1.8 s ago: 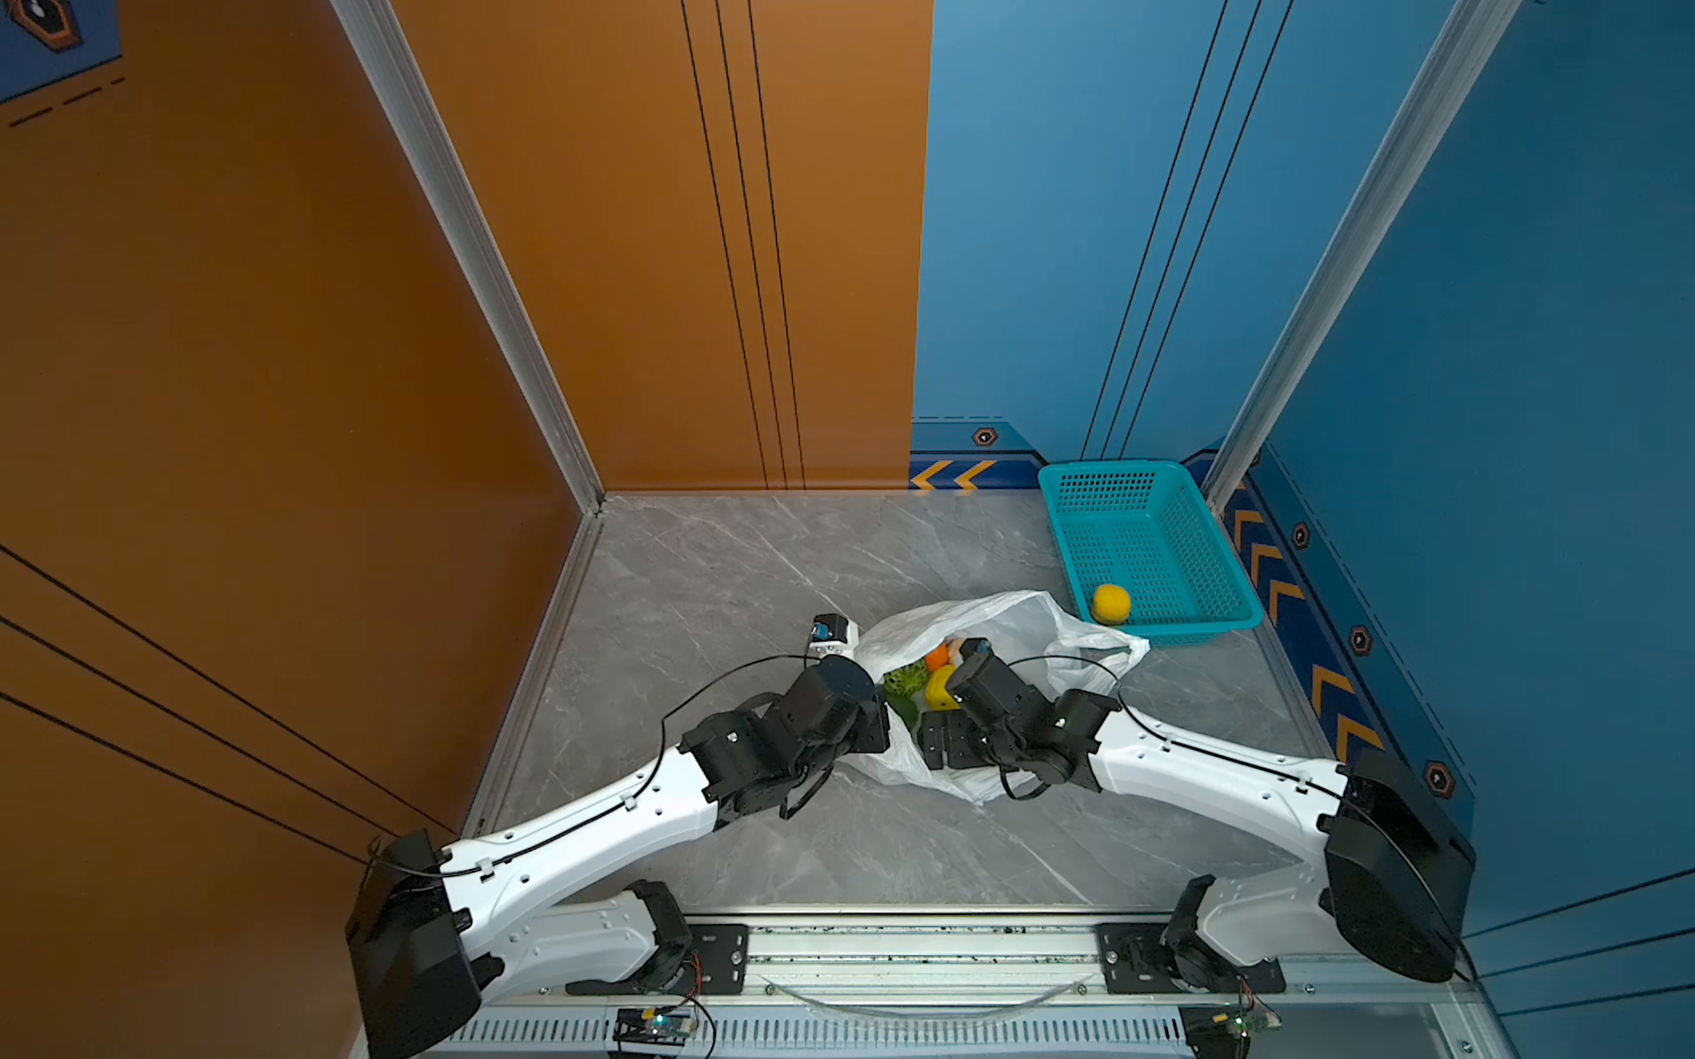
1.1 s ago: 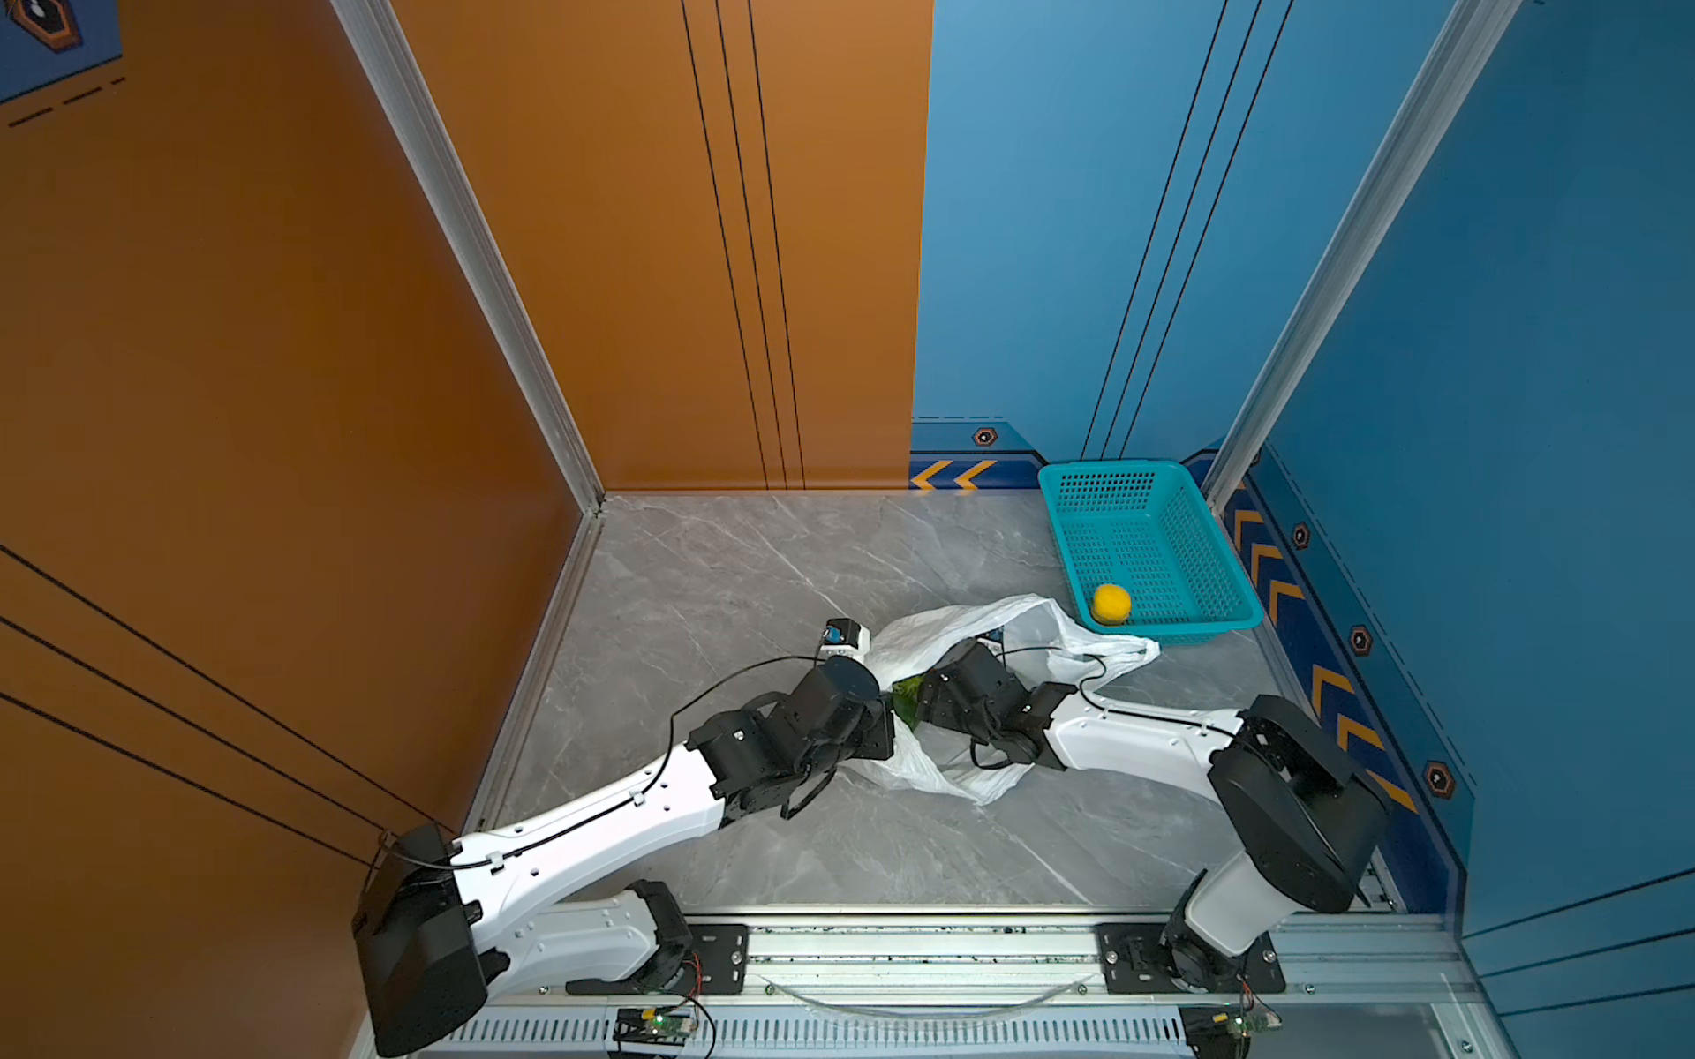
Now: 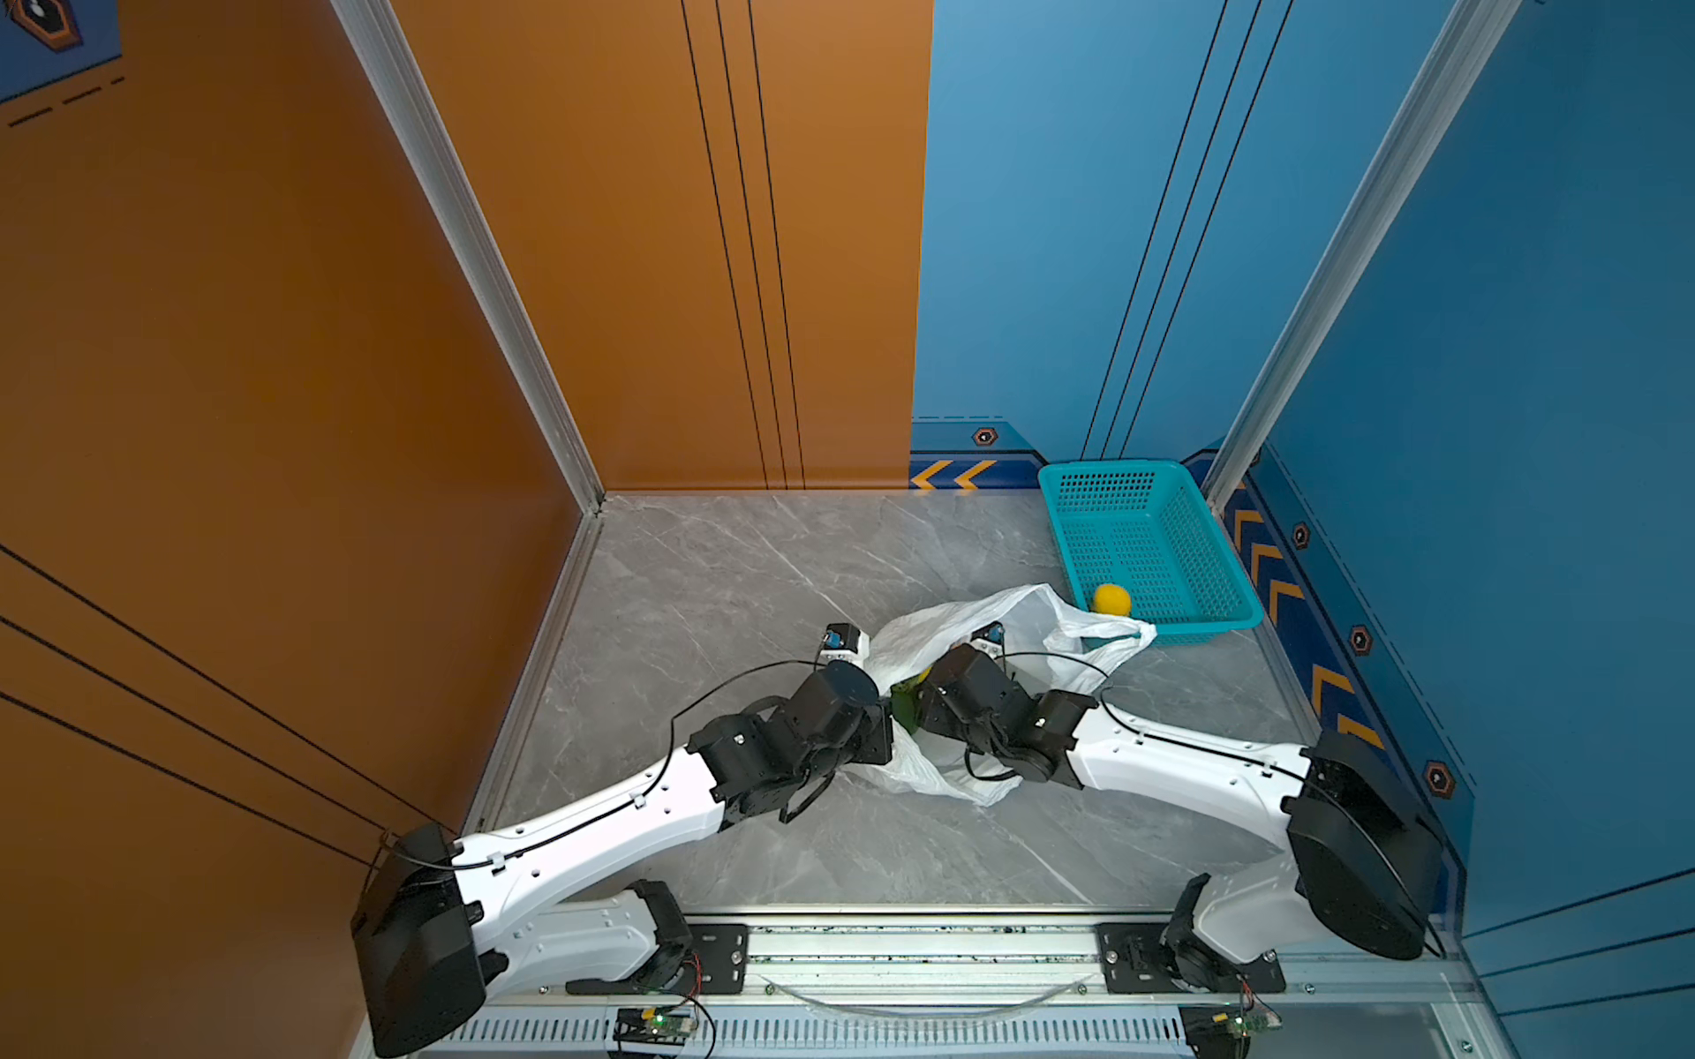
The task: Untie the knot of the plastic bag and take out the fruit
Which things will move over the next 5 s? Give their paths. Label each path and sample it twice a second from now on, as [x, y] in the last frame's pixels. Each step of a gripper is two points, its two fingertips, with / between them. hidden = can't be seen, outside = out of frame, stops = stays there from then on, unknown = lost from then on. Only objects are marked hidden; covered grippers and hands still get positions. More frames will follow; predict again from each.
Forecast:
yellow fruit: hidden [945, 672] [988, 582] [1090, 549] [1137, 565] [1148, 570] [1155, 534] hidden hidden [1136, 522] [1136, 522]
robot's right gripper: [917, 693]/[951, 703] [924, 684]/[962, 690] [965, 595]/[1001, 605] [1091, 520]/[1123, 540] [1123, 561]/[1152, 581] [1129, 566]/[1167, 591] [1125, 558]/[1170, 587] [1084, 516]/[1144, 541] [976, 594]/[1047, 596] [957, 708]/[1027, 694] [942, 733]/[1009, 722]

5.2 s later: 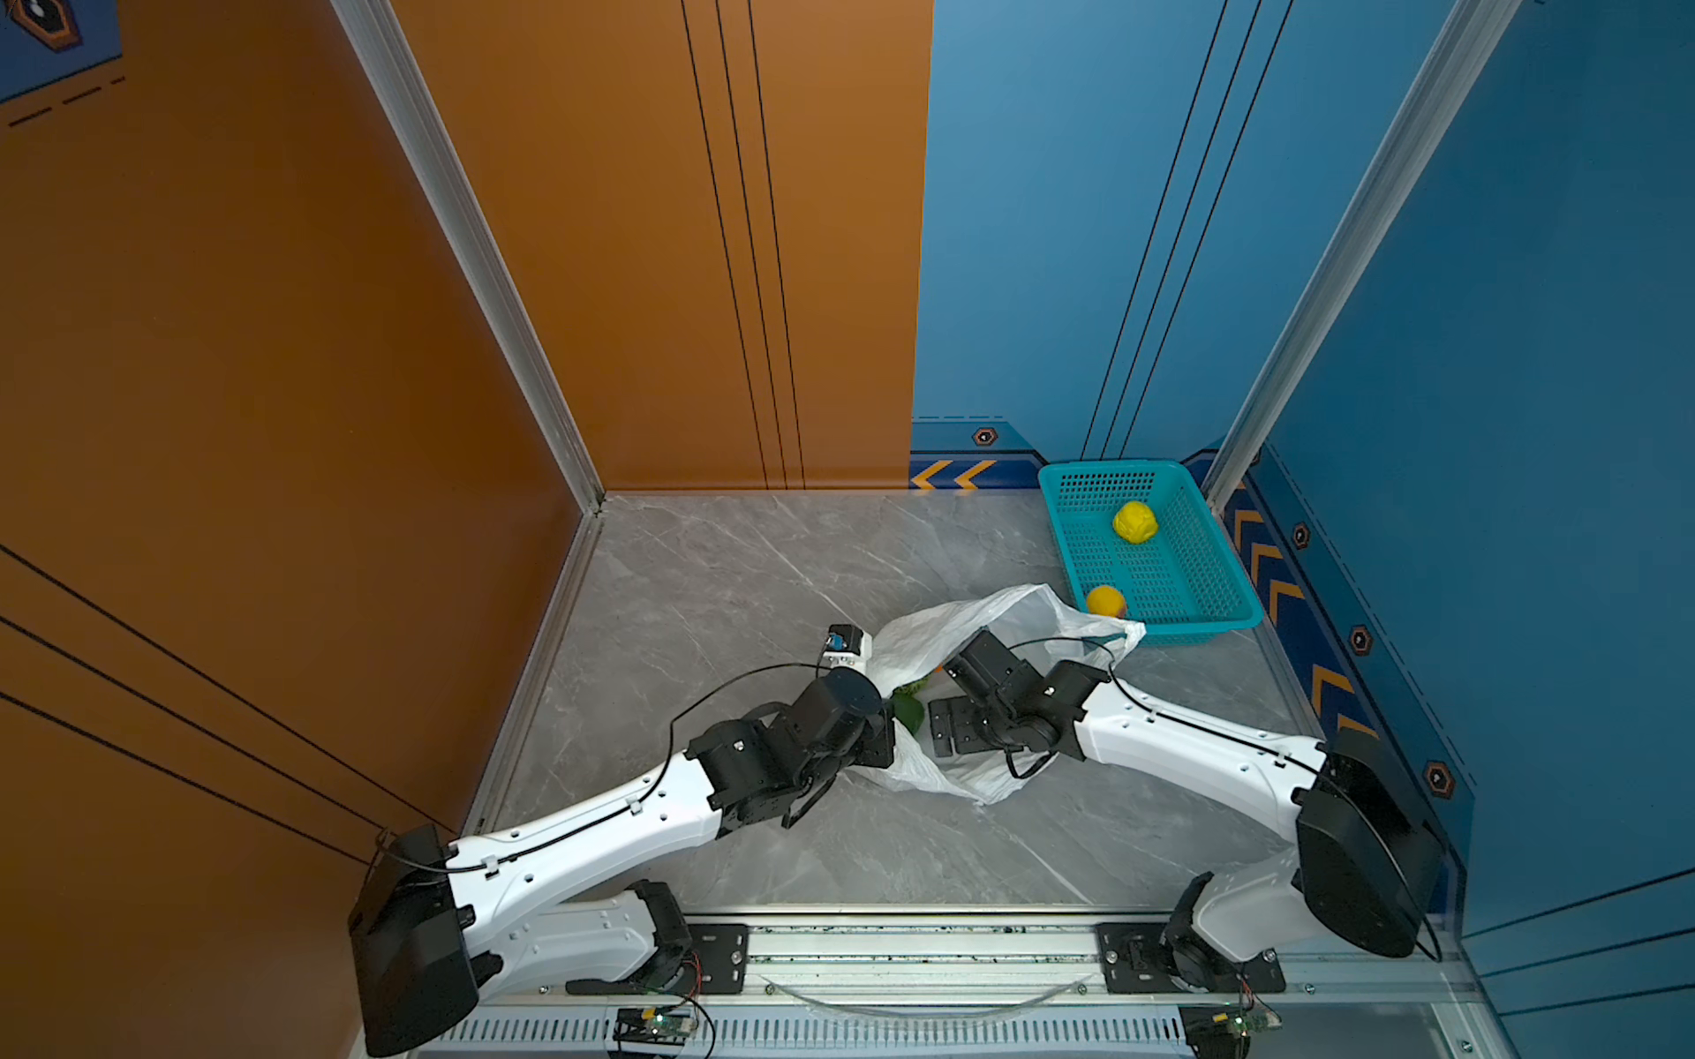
white plastic bag: [988, 688] [994, 686] [996, 686] [994, 686] [992, 684] [989, 687] [988, 693] [990, 701] [990, 716] stops
red apple: hidden hidden hidden hidden hidden hidden [983, 651] [1048, 566] [1105, 548] [1126, 579] [1141, 614]
robot's left gripper: [888, 710]/[889, 710] [892, 707]/[893, 708] [896, 711]/[897, 711] [900, 715]/[901, 715] [898, 718]/[899, 719] [884, 723]/[885, 723] [872, 731]/[873, 731] [867, 735]/[868, 735] [851, 747]/[852, 748] stops
robot's right gripper: [934, 730]/[1000, 721] [951, 699]/[1018, 695] [953, 700]/[1017, 699] [955, 700]/[999, 700] [948, 701]/[983, 700] [938, 716]/[975, 713] [957, 665]/[994, 666] [1035, 546]/[1070, 557] [1093, 536]/[1124, 551] [1123, 578]/[1154, 594] [1113, 577]/[1164, 602]

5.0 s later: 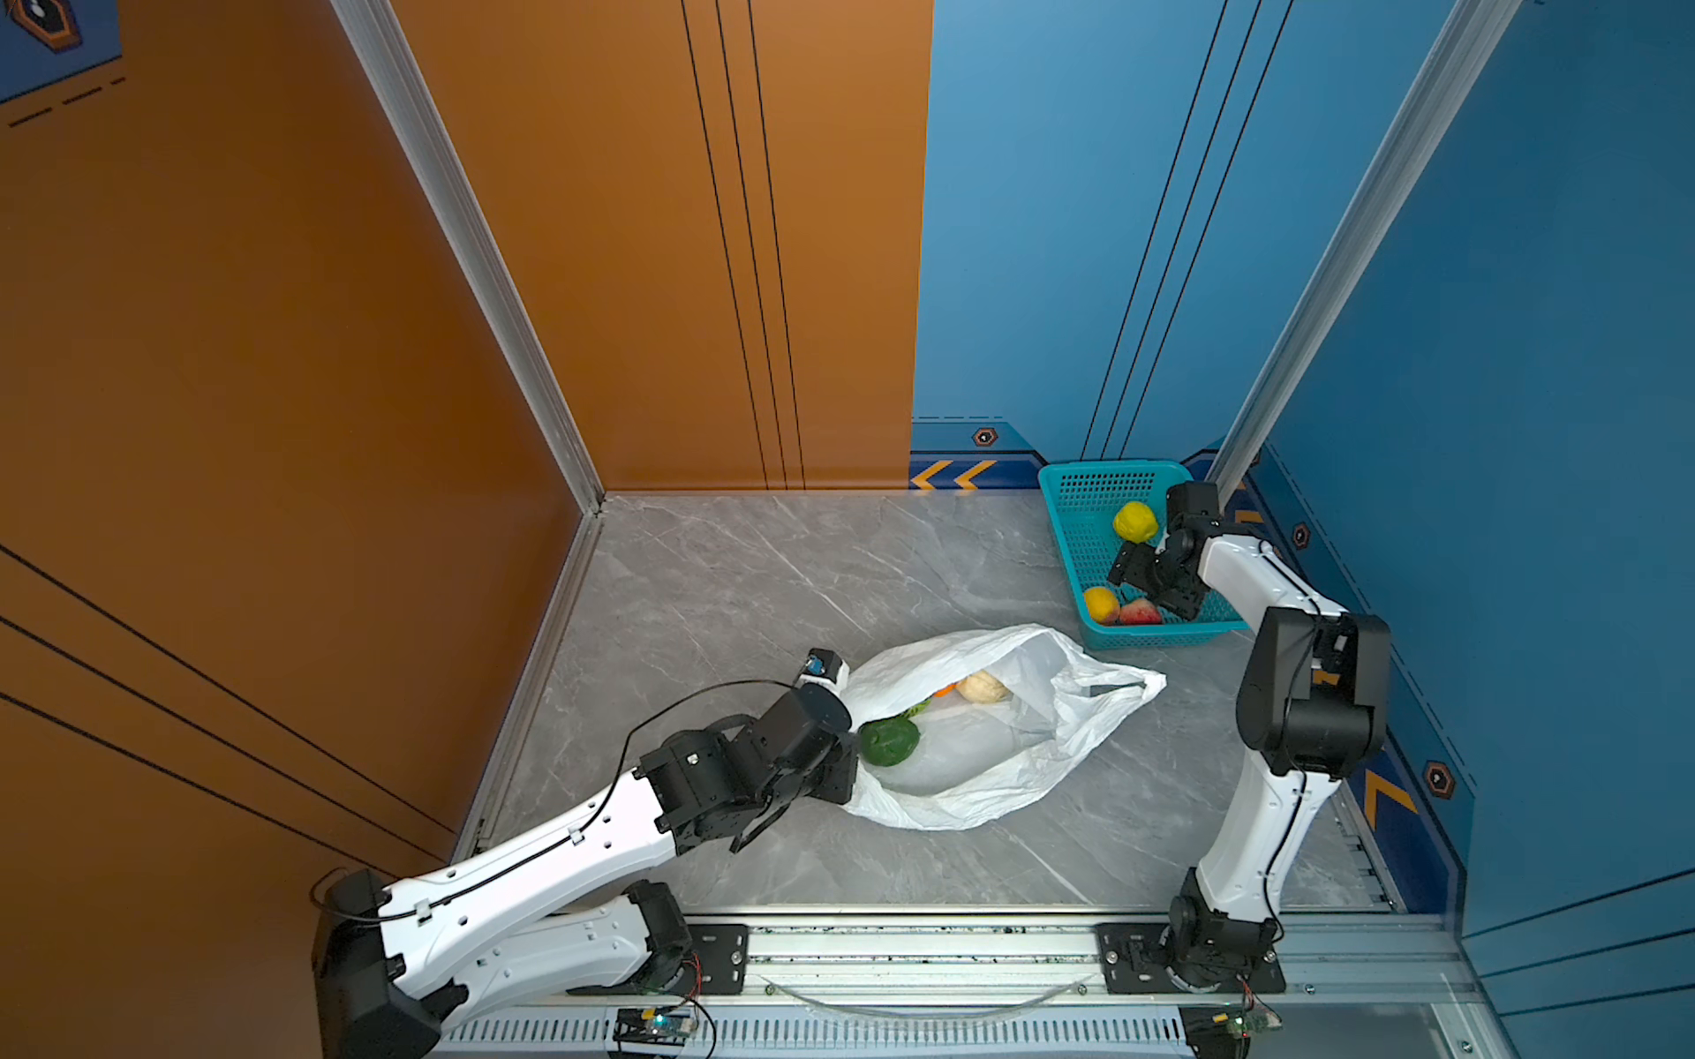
dark green avocado: [887, 739] [887, 739] [887, 739] [887, 739] [887, 739] [886, 740] [882, 747] [882, 747] [882, 747] [908, 745] [947, 706]
robot's right gripper: [1113, 577]/[1164, 602] [1066, 549]/[1128, 569] [989, 611]/[1055, 604] [932, 743]/[997, 713] [918, 794]/[972, 766] [910, 763]/[961, 756] [876, 730]/[928, 741] [853, 725]/[910, 739] [862, 731]/[906, 743] [895, 737]/[942, 747] [925, 712]/[975, 719]

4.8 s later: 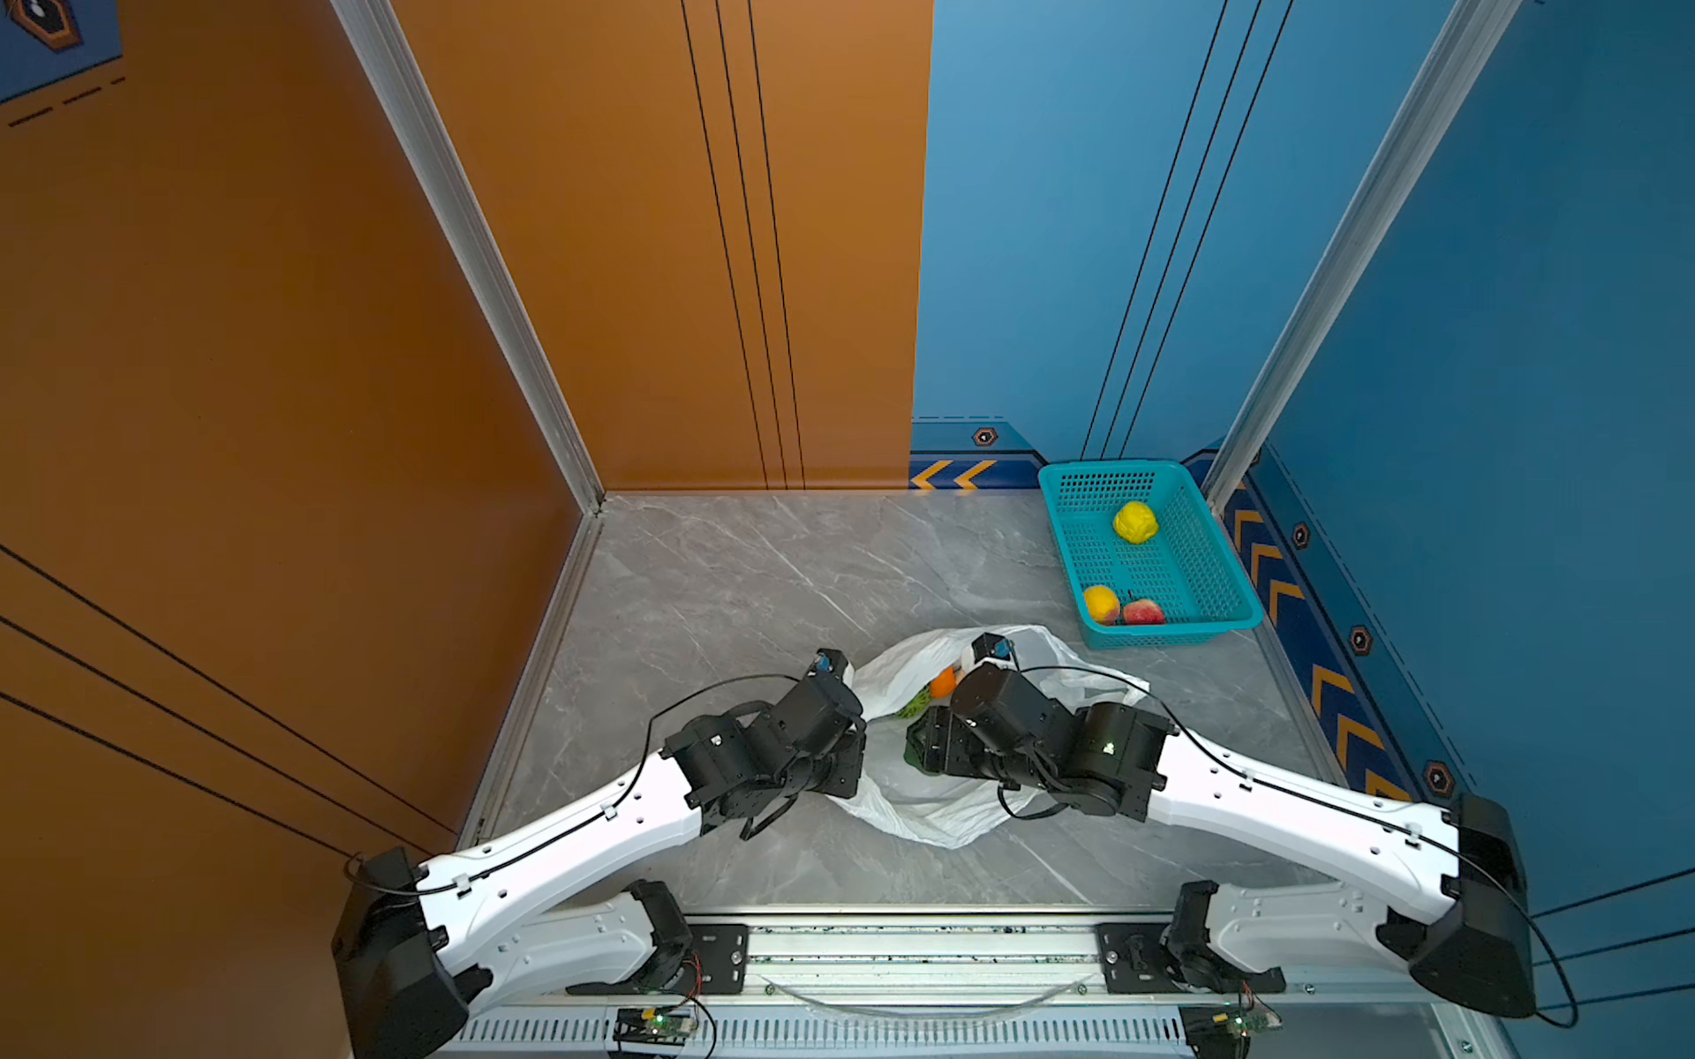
dark green avocado: [924, 744] [980, 649] [1078, 561] [1111, 562] [1115, 553] [1102, 529] [1094, 537] hidden [1086, 535] stops
robot's right gripper: [912, 734]/[962, 741] [967, 637]/[1016, 650] [1068, 545]/[1111, 570] [1108, 541]/[1145, 568] [1109, 550]/[1151, 579] [1102, 547]/[1148, 576] [1070, 511]/[1123, 536] [965, 598]/[1029, 597] [911, 732]/[975, 711] [892, 769]/[954, 757] [888, 729]/[941, 741]

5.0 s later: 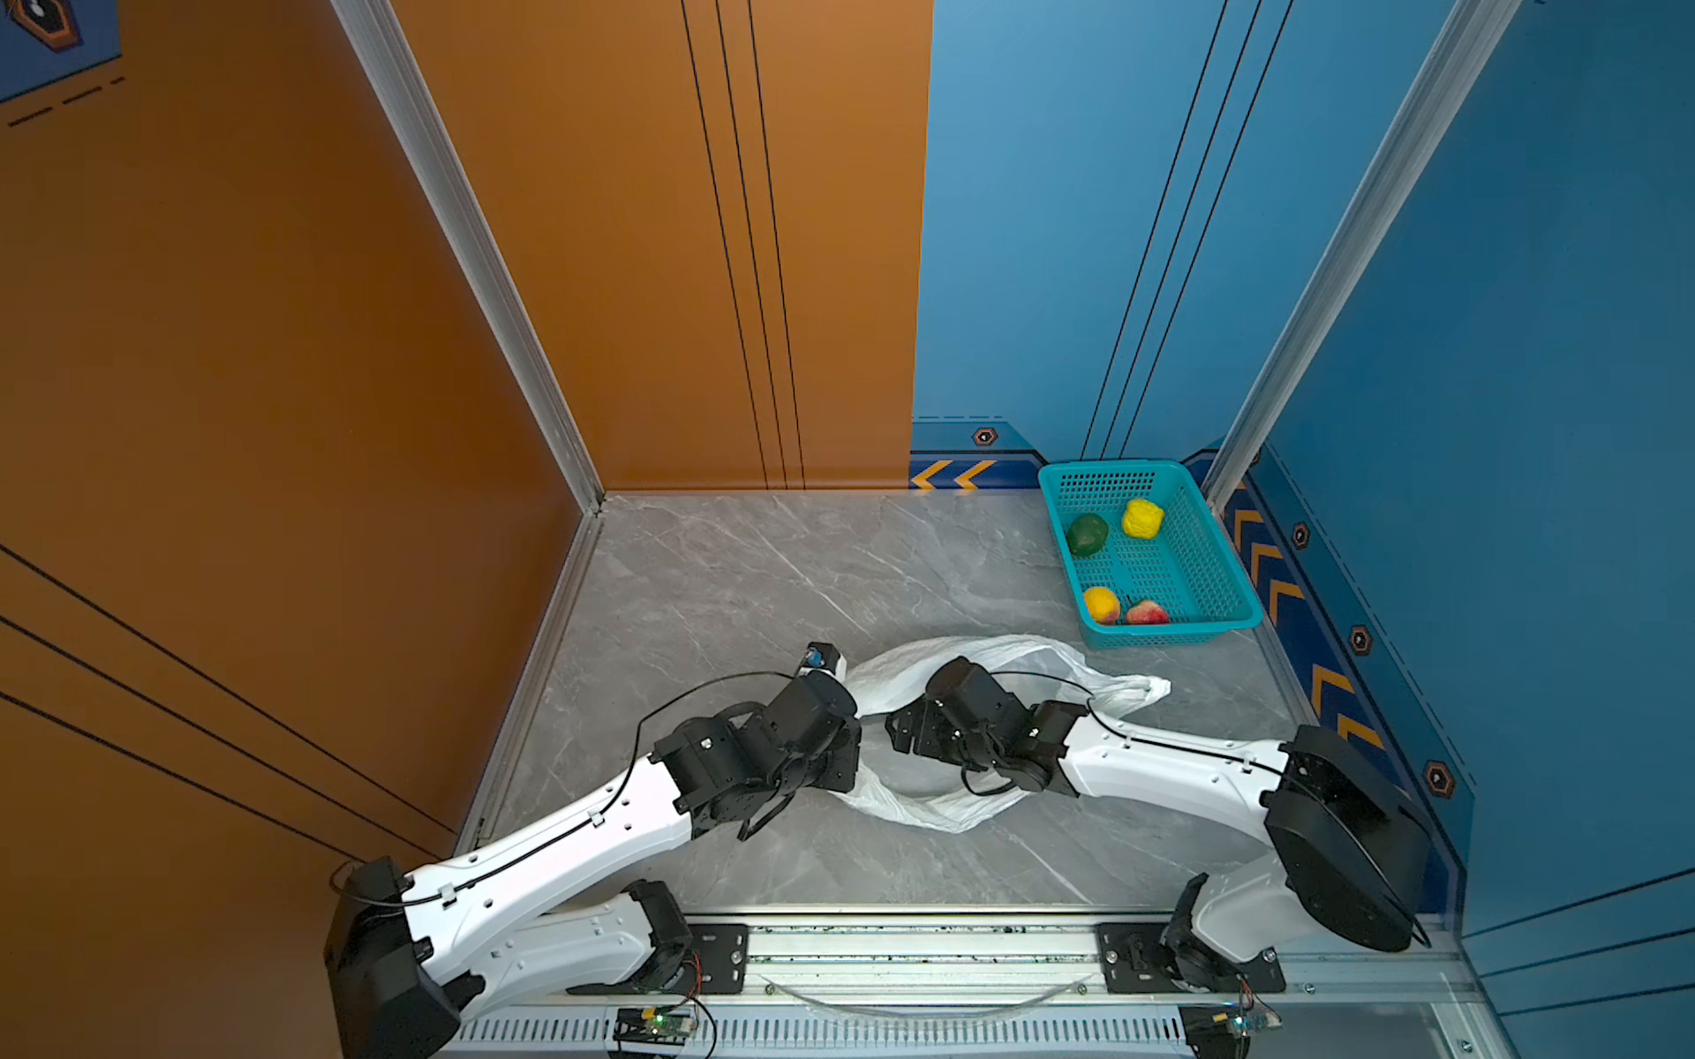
bumpy light green fruit: hidden hidden hidden hidden [902, 718] [935, 702] [1020, 614] [1113, 575] [1135, 580] [1124, 581] [1104, 561]
robot's right gripper: [888, 724]/[941, 737] [876, 691]/[920, 719] [884, 675]/[923, 705] [887, 679]/[917, 702] [887, 720]/[927, 733] [911, 719]/[957, 720] [1001, 611]/[1045, 624] [1119, 546]/[1158, 571] [1121, 560]/[1156, 584] stops

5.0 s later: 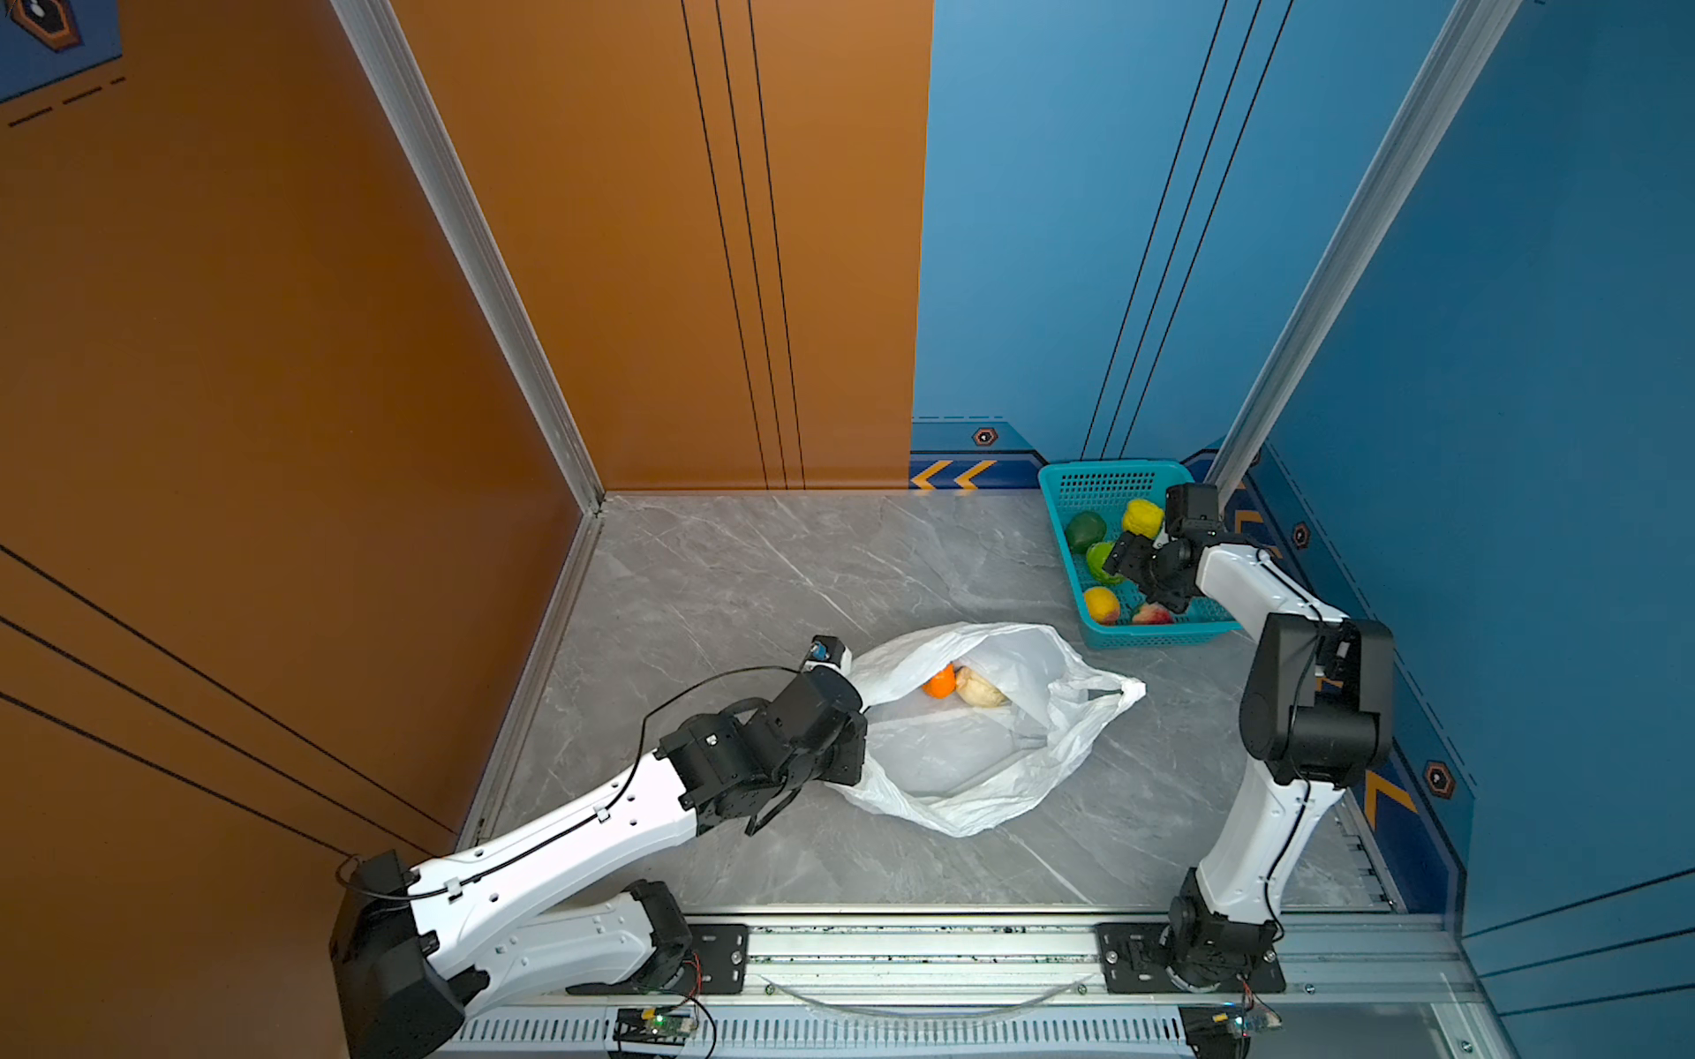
white plastic bag: [980, 725] [982, 725] [981, 725] [980, 725] [969, 727] [950, 733] [935, 741] [930, 746] [938, 738] stops
robot's right gripper: [1109, 562]/[1154, 590] [1098, 530]/[1148, 557] [1022, 567]/[1081, 579] [915, 708]/[978, 696] [889, 754]/[946, 748] [871, 770]/[926, 772] [866, 805]/[924, 797] [863, 828]/[920, 812] [877, 740]/[933, 741] [860, 703]/[913, 713] [833, 697]/[878, 715]

